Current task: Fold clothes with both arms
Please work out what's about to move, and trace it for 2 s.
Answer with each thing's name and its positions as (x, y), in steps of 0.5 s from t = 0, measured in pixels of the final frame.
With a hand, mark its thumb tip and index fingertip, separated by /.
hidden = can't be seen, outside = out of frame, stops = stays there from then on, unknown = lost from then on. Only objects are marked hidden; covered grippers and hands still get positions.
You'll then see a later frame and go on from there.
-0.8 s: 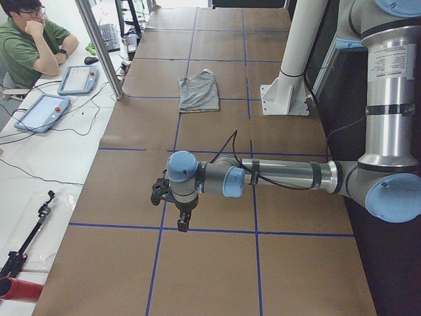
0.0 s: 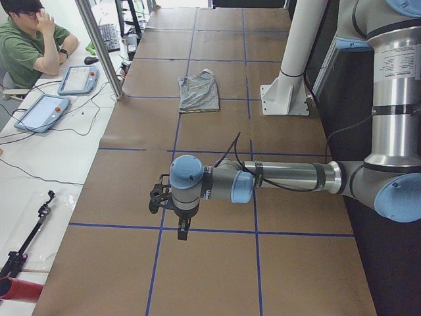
human hand on the left: (38, 17)/(41, 9) (30, 18)/(33, 11) (23, 20)/(25, 13) (33, 19)/(37, 13) (43, 18)/(48, 13)

